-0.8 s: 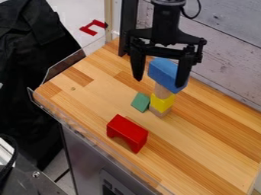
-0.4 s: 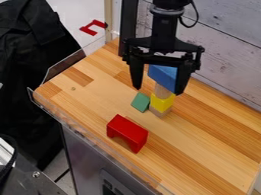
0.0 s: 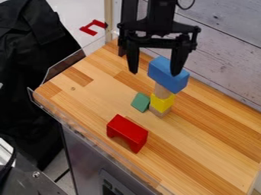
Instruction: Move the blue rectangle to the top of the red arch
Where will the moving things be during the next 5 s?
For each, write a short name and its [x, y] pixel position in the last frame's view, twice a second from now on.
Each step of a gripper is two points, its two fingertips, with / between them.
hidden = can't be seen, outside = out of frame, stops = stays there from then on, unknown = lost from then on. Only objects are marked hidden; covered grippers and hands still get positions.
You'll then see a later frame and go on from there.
blue rectangular block: [168, 75] [168, 75] [168, 75] [168, 75] [169, 75] [169, 75] [168, 71] [141, 64] [122, 93] [124, 101] [126, 110]
black robot gripper: [134, 73]/[175, 75] [140, 68]/[177, 65] [146, 63]/[180, 55] [152, 61]/[182, 49] [158, 70]/[183, 60] [164, 80]/[183, 71] [163, 79]/[181, 69] [139, 73]/[155, 60] [120, 102]/[135, 87] [122, 111]/[137, 96] [124, 119]/[139, 105]

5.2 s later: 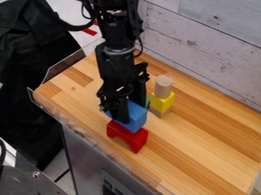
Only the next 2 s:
blue rectangular block: [126, 114] [126, 115] [129, 116] [127, 121] [126, 123]
black robot gripper: [125, 123]/[140, 108] [125, 124]/[140, 109] [127, 125]/[142, 110] [124, 127]/[140, 111] [118, 107]/[141, 89]

